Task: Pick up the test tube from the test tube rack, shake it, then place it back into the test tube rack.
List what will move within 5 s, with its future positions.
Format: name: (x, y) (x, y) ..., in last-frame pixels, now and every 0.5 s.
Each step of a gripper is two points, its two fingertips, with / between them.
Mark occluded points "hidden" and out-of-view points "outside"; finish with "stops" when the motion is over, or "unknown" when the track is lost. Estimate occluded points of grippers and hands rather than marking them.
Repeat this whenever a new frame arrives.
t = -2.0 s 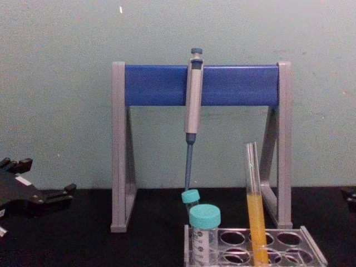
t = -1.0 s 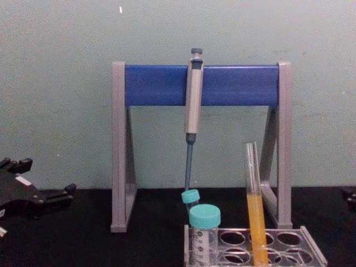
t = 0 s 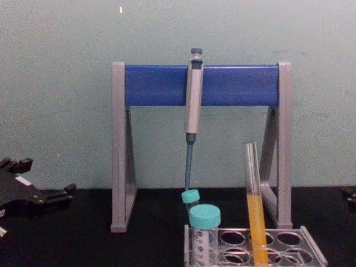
robot's right gripper: (347, 192)/outside (347, 192)/outside (347, 192)/outside (326, 193)/outside (296, 202)/(331, 185) (264, 222)/(295, 200) (240, 214)/(270, 195) (229, 207)/(260, 190) (230, 207)/(260, 189) (236, 202)/(253, 192) (243, 199)/(250, 195)

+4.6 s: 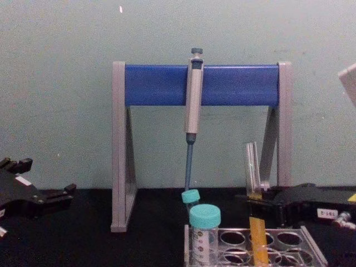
glass test tube with orange liquid: (256, 207) (256, 207) (258, 202) (266, 188) (270, 168) (269, 141) (281, 134) (293, 150) (268, 144) (263, 133) (282, 135)
robot's right gripper: (238, 201)/(252, 193) (243, 199)/(250, 195) (243, 193)/(251, 189) (252, 186)/(259, 182) (261, 149)/(268, 145) (257, 121)/(265, 118) (262, 120)/(270, 116) (282, 142)/(290, 137) (250, 138)/(257, 135) (251, 119)/(259, 116) (267, 121)/(276, 118)

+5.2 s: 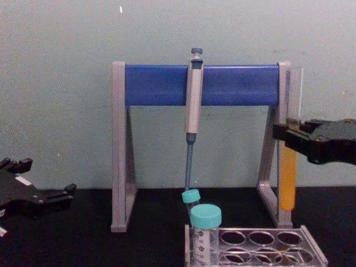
glass test tube with orange liquid: (291, 139) (276, 163) (268, 143) (265, 131) (280, 139) (281, 151) (263, 150) (262, 135) (270, 135) stops
robot's right gripper: (278, 129)/(286, 125) (264, 150)/(272, 146) (238, 125)/(246, 122) (254, 120)/(263, 118) (263, 123)/(272, 120) (276, 145)/(284, 140) (241, 137)/(250, 133) (252, 123)/(261, 120) (259, 124)/(268, 121) stops

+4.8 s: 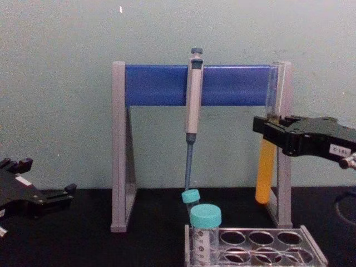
glass test tube with orange liquid: (270, 133) (270, 132) (271, 134) (272, 138) (272, 150) (270, 160) (269, 169) (266, 180) (265, 191) (264, 200) (262, 203)
robot's right gripper: (258, 122)/(267, 120) (258, 122)/(267, 119) (258, 122)/(267, 119) (260, 124)/(269, 121) (259, 138)/(267, 135) (256, 148)/(265, 145) (255, 156)/(263, 152) (253, 166)/(262, 162) (251, 178)/(260, 175) (250, 189)/(258, 184) (249, 198)/(257, 194)

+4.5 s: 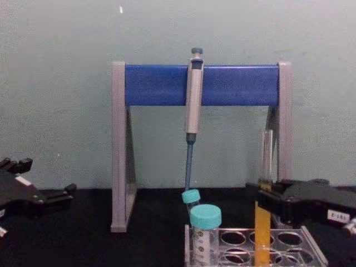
glass test tube with orange liquid: (264, 200) (262, 203) (261, 205) (259, 207) (256, 207) stops
robot's right gripper: (250, 189)/(258, 184) (249, 198)/(257, 194) (249, 203)/(258, 198) (248, 203)/(259, 198) (238, 207)/(265, 193) (238, 207)/(273, 188) (305, 191)/(345, 174) (331, 224)/outside (323, 244)/outside stops

